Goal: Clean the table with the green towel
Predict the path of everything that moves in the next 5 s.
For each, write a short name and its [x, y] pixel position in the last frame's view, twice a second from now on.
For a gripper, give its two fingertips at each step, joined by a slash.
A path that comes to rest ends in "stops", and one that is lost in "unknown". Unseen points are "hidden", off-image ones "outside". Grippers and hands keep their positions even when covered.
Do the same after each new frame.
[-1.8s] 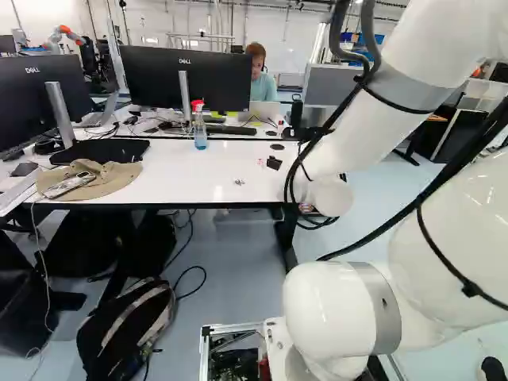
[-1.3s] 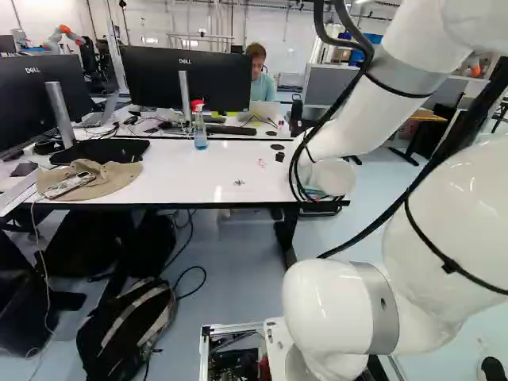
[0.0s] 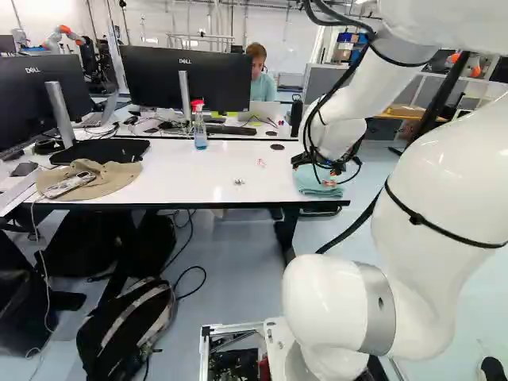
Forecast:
green towel: [317, 180] [317, 180] [317, 180] [317, 180] [317, 180] [318, 180] [318, 180] [318, 179] [317, 178] [314, 172] [302, 166]
robot's right gripper: [296, 169]/[329, 174] [299, 171]/[331, 177] [300, 167]/[332, 172] [300, 164]/[331, 169] [300, 167]/[331, 172] [299, 172]/[329, 177] [305, 175]/[320, 178] [311, 176]/[315, 177] [313, 169]/[316, 170] [309, 161]/[313, 162] [299, 154]/[303, 155]

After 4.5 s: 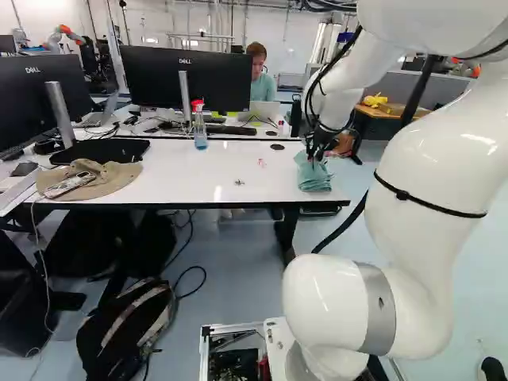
green towel: [314, 172] [302, 166] [290, 164] [281, 160] [275, 158] [274, 161] [274, 166] [274, 167] [272, 167] [270, 167] [267, 167]
robot's right gripper: [309, 161]/[313, 162] [299, 154]/[303, 155] [286, 153]/[290, 153] [275, 149]/[279, 149] [272, 146]/[276, 146] [271, 152]/[274, 153] [270, 160]/[274, 160] [270, 162]/[273, 162] [270, 164]/[273, 164] [268, 165]/[272, 165] [258, 163]/[262, 163]

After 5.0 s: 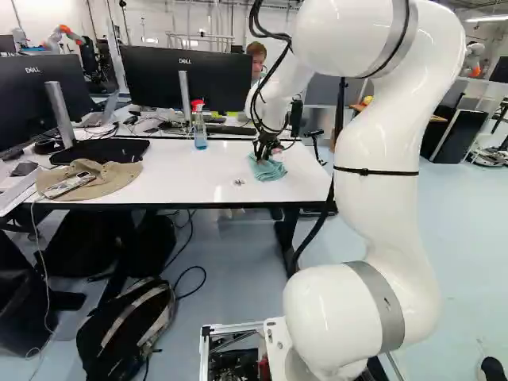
green towel: [267, 167] [265, 164] [263, 161] [263, 159] [266, 163] [265, 165] [260, 164] [255, 163] [252, 158] [257, 161] [263, 166]
robot's right gripper: [258, 163]/[262, 163] [254, 158]/[257, 158] [255, 154]/[258, 154] [262, 155]/[265, 155] [264, 159]/[268, 159] [262, 164]/[266, 164] [253, 163]/[257, 163] [248, 159]/[252, 158] [249, 154]/[252, 154] [255, 157]/[258, 157] [260, 161]/[264, 161]

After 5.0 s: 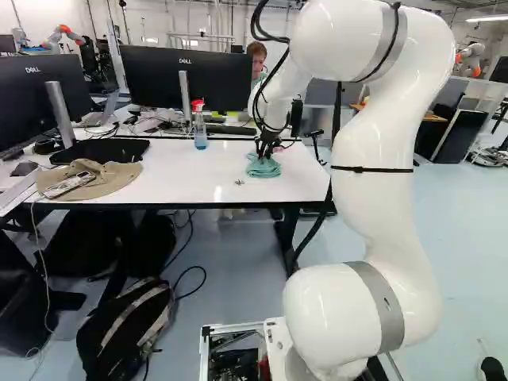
green towel: [263, 166] [265, 171] [266, 172] [267, 170] [269, 176] [269, 177] [263, 171] [255, 170] [245, 170] [238, 171] [238, 178]
robot's right gripper: [260, 161]/[264, 161] [261, 167]/[264, 166] [261, 164]/[265, 164] [263, 159]/[266, 159] [265, 165]/[269, 165] [265, 167]/[269, 166] [261, 159]/[265, 159] [249, 158]/[253, 158] [238, 158]/[242, 158] [234, 159]/[238, 158] [233, 167]/[237, 166]

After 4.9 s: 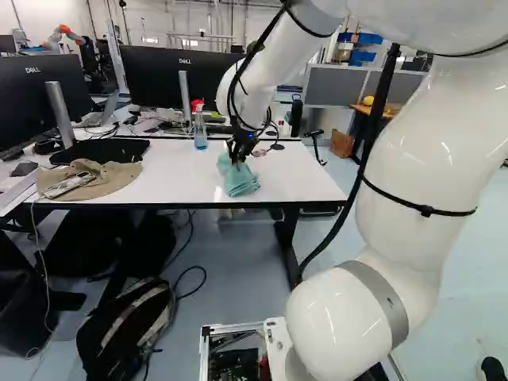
green towel: [238, 177] [239, 182] [239, 183] [239, 185] [238, 187] [236, 194] [241, 197] [246, 192] [252, 187] [243, 183] [236, 184]
robot's right gripper: [234, 165]/[237, 164] [233, 173]/[237, 172] [234, 175]/[237, 175] [235, 179]/[239, 179] [227, 181]/[231, 180] [225, 188]/[229, 187] [235, 190]/[239, 189] [247, 186]/[251, 186] [247, 180]/[251, 179] [237, 176]/[240, 175] [225, 178]/[229, 177]

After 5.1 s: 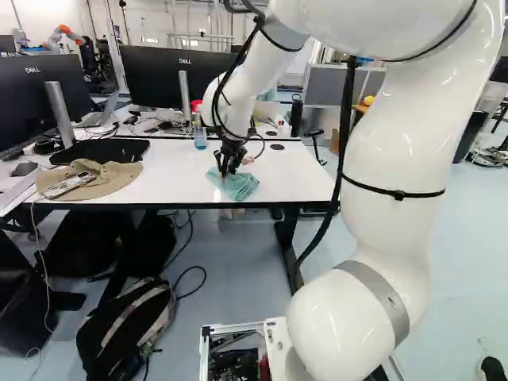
green towel: [234, 184] [235, 191] [244, 195] [251, 194] [252, 187] [244, 182] [236, 183] [230, 185] [223, 188] [217, 190] [218, 187]
robot's right gripper: [224, 179]/[228, 179] [224, 187]/[228, 186] [236, 189]/[240, 188] [247, 187]/[251, 186] [247, 180]/[251, 179] [236, 176]/[240, 175] [226, 178]/[230, 177] [224, 179]/[228, 178] [213, 178]/[217, 177] [207, 180]/[211, 179] [208, 178]/[212, 177]

